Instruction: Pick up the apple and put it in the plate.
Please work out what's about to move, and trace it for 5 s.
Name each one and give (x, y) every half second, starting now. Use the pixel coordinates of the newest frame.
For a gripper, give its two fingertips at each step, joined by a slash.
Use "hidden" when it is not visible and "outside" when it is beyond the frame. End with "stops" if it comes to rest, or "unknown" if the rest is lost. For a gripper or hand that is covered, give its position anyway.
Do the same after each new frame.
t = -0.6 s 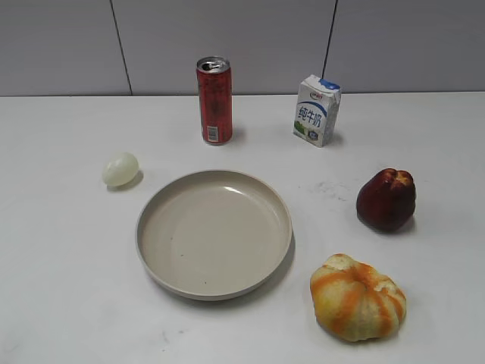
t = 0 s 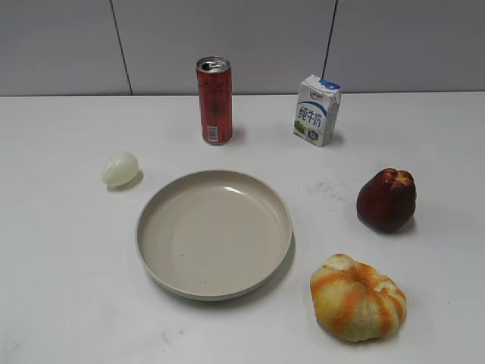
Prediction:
dark red apple: (386, 200) (386, 200) (386, 200) (386, 200) (386, 200) (386, 200) (379, 193) (329, 170) (226, 184) (222, 212) (210, 195)
robot's right gripper: outside outside outside (444, 137)/outside (398, 157)/(445, 162) (375, 174)/(420, 178) (373, 182)/(414, 186) (313, 143)/(353, 142) (203, 183)/(245, 169) (202, 204)/(247, 187) (254, 134)/(298, 122)

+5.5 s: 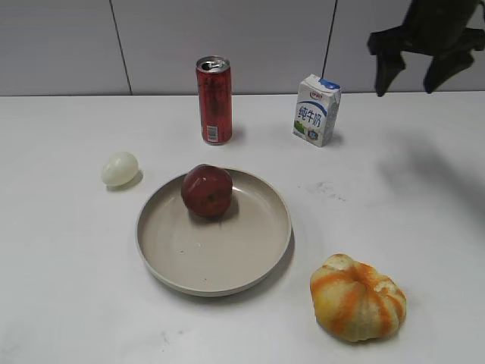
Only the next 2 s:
robot's right gripper: (386, 87)/(430, 85) (469, 115)/outside outside outside outside

